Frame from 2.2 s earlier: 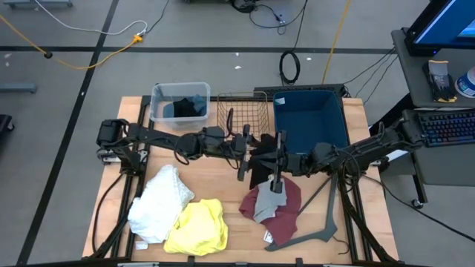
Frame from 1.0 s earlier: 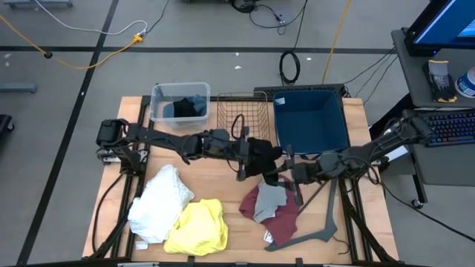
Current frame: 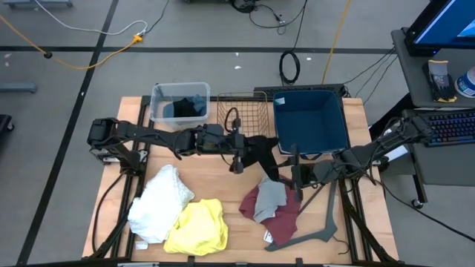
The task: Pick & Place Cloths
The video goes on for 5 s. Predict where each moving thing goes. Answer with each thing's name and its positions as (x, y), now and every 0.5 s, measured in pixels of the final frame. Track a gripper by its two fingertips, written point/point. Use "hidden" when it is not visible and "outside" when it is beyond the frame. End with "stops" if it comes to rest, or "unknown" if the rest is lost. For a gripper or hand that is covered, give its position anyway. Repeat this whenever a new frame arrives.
black cloth: (260, 154) (255, 140) (251, 118) (245, 102) (244, 102) (245, 110) (245, 117) (244, 124) stops
robot's left gripper: (261, 144)/(261, 144) (256, 132)/(256, 132) (251, 112)/(251, 112) (245, 93)/(245, 93) (240, 91)/(240, 91) (246, 99)/(246, 99) (248, 110)/(248, 110) (245, 112)/(246, 113) (242, 108)/(249, 116) (241, 100)/(250, 111) (241, 98)/(249, 109)
robot's right gripper: (272, 181)/(272, 171) (273, 170)/(273, 159) (274, 170)/(275, 159) (278, 173)/(279, 162) (280, 185)/(279, 174) (280, 189)/(278, 179) (280, 190)/(278, 179) (281, 194)/(279, 183) (278, 200)/(275, 189) (280, 207)/(276, 196) (273, 216)/(269, 206)

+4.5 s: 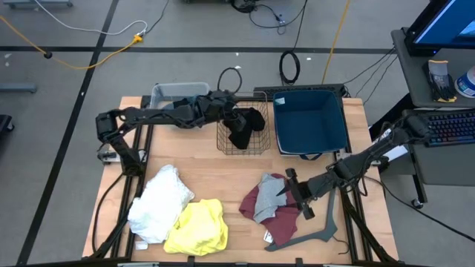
gray cloth: (269, 197) (269, 197) (269, 197) (268, 195) (268, 191) (268, 191) (268, 185) (265, 177) (259, 180) (259, 182) (253, 180)
robot's left gripper: (241, 100)/(250, 111) (241, 98)/(249, 109) (240, 100)/(249, 112) (241, 101)/(249, 113) (241, 101)/(249, 113) (246, 108)/(251, 121) (254, 127)/(254, 142) (261, 148)/(256, 165) (263, 160)/(256, 178) (263, 158)/(257, 176) (261, 169)/(251, 186)
robot's right gripper: (280, 207)/(276, 196) (273, 216)/(269, 206) (269, 209)/(267, 199) (271, 203)/(270, 194) (271, 196)/(271, 195) (270, 194)/(270, 193) (274, 180)/(274, 180) (272, 172)/(272, 172) (263, 172)/(263, 172) (260, 172)/(260, 172) (258, 169)/(258, 169)

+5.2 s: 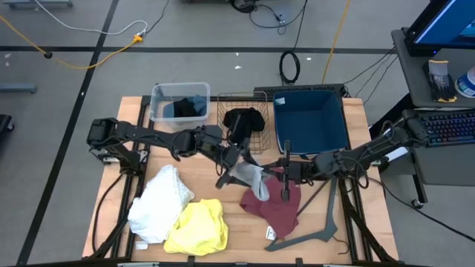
gray cloth: (251, 179) (255, 182) (255, 175) (255, 168) (252, 146) (249, 120) (246, 110) (244, 115) (245, 121) (245, 126) (244, 130)
robot's left gripper: (261, 170)/(251, 187) (259, 174)/(252, 185) (257, 181)/(257, 182) (259, 165)/(259, 165) (261, 140)/(261, 140) (254, 108)/(254, 108) (243, 98)/(243, 98) (245, 106)/(245, 106) (244, 114)/(244, 114) (244, 117)/(245, 119) (241, 116)/(247, 126)
robot's right gripper: (258, 168)/(258, 167) (258, 168)/(258, 168) (258, 173)/(258, 170) (262, 190)/(261, 182) (272, 204)/(270, 196) (280, 204)/(279, 203) (282, 204)/(282, 203) (281, 204)/(281, 204) (281, 204)/(281, 204) (282, 207)/(282, 206) (282, 209)/(280, 205)

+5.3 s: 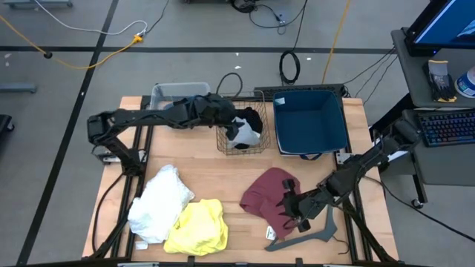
maroon cloth: (272, 201) (272, 201) (272, 201) (272, 202) (270, 203) (267, 197) (262, 186) (260, 180) stops
robot's left gripper: (238, 113)/(244, 123) (238, 114)/(243, 127) (239, 118)/(243, 131) (242, 125)/(243, 139) (243, 130)/(243, 145) (244, 138)/(243, 154) (247, 149)/(244, 165) (255, 154)/(252, 170) (264, 170)/(257, 185) (265, 167)/(257, 183) (266, 167)/(258, 182)
robot's right gripper: (278, 213)/(276, 207) (273, 208)/(270, 199) (272, 204)/(270, 194) (272, 202)/(271, 196) (271, 202)/(271, 202) (267, 196)/(267, 196) (267, 176)/(267, 176) (261, 171)/(261, 171) (258, 168)/(258, 168) stops

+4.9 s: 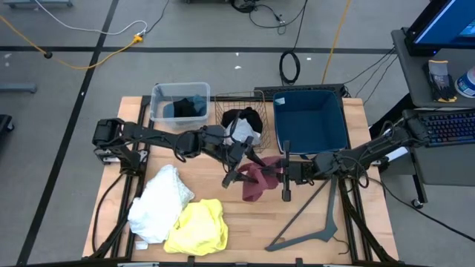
maroon cloth: (260, 178) (255, 182) (252, 177) (250, 167) (249, 148) (248, 133) (245, 121) (241, 108) (240, 109) (240, 115) (239, 117)
robot's left gripper: (266, 167)/(258, 182) (266, 168)/(259, 183) (261, 176)/(260, 177) (259, 161)/(259, 161) (259, 142)/(259, 142) (256, 121)/(256, 121) (251, 99)/(251, 99) (247, 91)/(247, 92) (247, 99)/(247, 100) (246, 108)/(247, 108) (245, 113)/(249, 118)
robot's right gripper: (258, 170)/(258, 170) (250, 174)/(250, 174) (250, 174)/(250, 173) (254, 190)/(253, 184) (265, 206)/(264, 199) (274, 214)/(272, 208) (277, 215)/(275, 209) stops

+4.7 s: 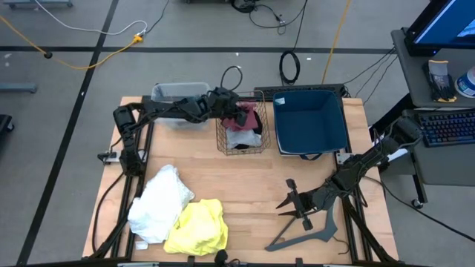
robot's left gripper: (247, 110)/(249, 112) (241, 111)/(247, 118) (242, 110)/(247, 118) (240, 110)/(245, 115) (243, 112)/(247, 117) (251, 134)/(253, 142) (247, 159)/(248, 167) (234, 161)/(236, 169) (231, 148)/(233, 156) (230, 169)/(232, 177) (212, 198)/(214, 206)

